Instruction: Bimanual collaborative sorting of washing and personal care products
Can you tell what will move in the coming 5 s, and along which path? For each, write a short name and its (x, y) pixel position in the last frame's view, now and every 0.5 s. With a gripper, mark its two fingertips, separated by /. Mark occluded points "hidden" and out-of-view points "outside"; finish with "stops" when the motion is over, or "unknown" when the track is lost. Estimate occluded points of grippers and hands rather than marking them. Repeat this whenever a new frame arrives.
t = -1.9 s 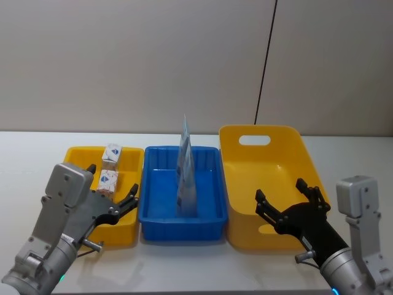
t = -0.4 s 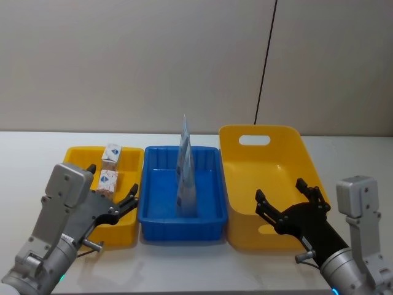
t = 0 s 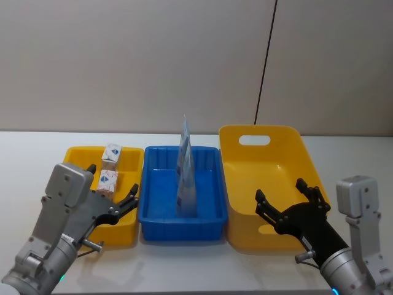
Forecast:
white soap box with pink pattern: (106, 187) (106, 187) (106, 187) (106, 187) (106, 187) (106, 187) (106, 187) (106, 187) (104, 187) (103, 186) (97, 183)
robot's left gripper: (95, 167)/(135, 187) (97, 178)/(135, 197) (96, 187)/(133, 206) (89, 189)/(123, 210) (82, 186)/(117, 204) (81, 182)/(117, 195) (85, 180)/(121, 192) (88, 182)/(123, 193) (87, 180)/(120, 191) (96, 179)/(115, 184) (96, 176)/(109, 180)

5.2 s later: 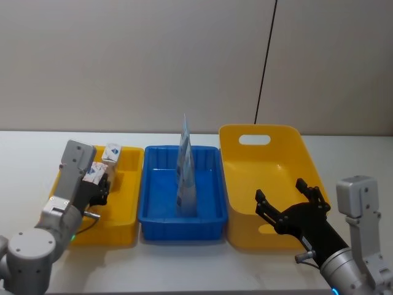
white soap box with pink pattern: (94, 181) (86, 170) (91, 160) (100, 161) (112, 173) (123, 201) (124, 240) (111, 265) (110, 262) (108, 258) (107, 255)
robot's left gripper: (91, 173)/(104, 177) (82, 154)/(96, 160) (89, 142)/(102, 151) (101, 140)/(112, 152) (115, 151)/(124, 166) (130, 177)/(136, 194) (135, 221)/(136, 240) (123, 244)/(122, 263) (115, 245)/(115, 263) (117, 237)/(117, 255) (119, 232)/(120, 250)

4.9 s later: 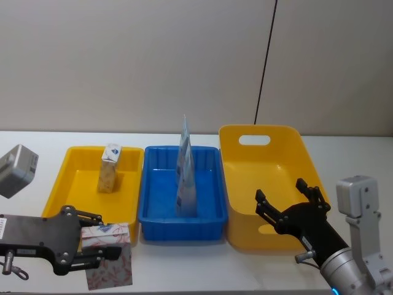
robot's right gripper: (257, 192)/(297, 180) (252, 193)/(290, 179) (241, 195)/(275, 176) (228, 205)/(254, 180) (212, 225)/(229, 191) (197, 253)/(205, 212) (174, 291)/(172, 242) outside/(143, 252) outside/(145, 246) (162, 290)/(159, 242) (152, 290)/(152, 241)

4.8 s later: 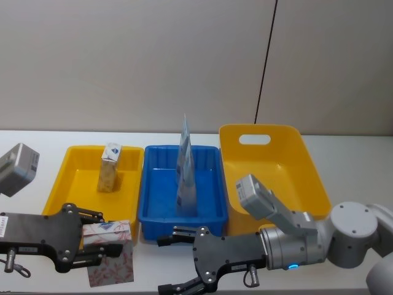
white soap box with pink pattern: (109, 253) (109, 253) (109, 253) (109, 253) (109, 253) (109, 253) (109, 253) (111, 253) (131, 243) (156, 228) (187, 206)
robot's left gripper: (120, 230)/(121, 247) (120, 230)/(121, 247) (120, 230)/(121, 247) (120, 230)/(121, 247) (120, 230)/(121, 247) (120, 230)/(121, 247) (121, 224)/(122, 254) (120, 216)/(121, 263) stops
robot's right gripper: (158, 290)/(156, 241) (145, 288)/(146, 239) (132, 279)/(136, 232) (119, 279)/(125, 232) (105, 283)/(112, 236) (98, 272)/(104, 243) (100, 268)/(103, 250) (102, 268)/(105, 250) (118, 259)/(121, 242) (144, 244)/(147, 228) (179, 223)/(183, 207)

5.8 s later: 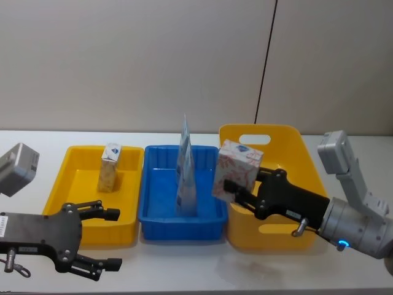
white soap box with pink pattern: (237, 171) (259, 155) (278, 143) (292, 135) (293, 133) (287, 130) (281, 125) (275, 122) (268, 169) (276, 199) (276, 199)
robot's right gripper: (226, 181)/(234, 170) (247, 163)/(258, 154) (267, 149)/(279, 142) (283, 142)/(295, 137) (285, 140)/(298, 137) (279, 136)/(291, 134) (270, 131)/(283, 129) (264, 128)/(276, 127) (256, 130)/(276, 127) (248, 126)/(281, 121) (247, 124)/(283, 118)

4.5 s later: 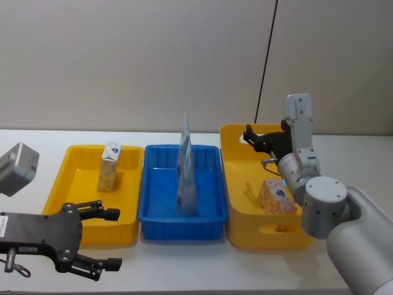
robot's right gripper: (248, 126)/(281, 121) (247, 124)/(283, 118) (237, 143)/(275, 134) (219, 164)/(257, 154) (200, 178)/(238, 166) (185, 180)/(223, 168) (184, 176)/(220, 164) (183, 174)/(219, 162) (179, 174)/(215, 162) (179, 172)/(214, 160) (178, 168)/(207, 158)

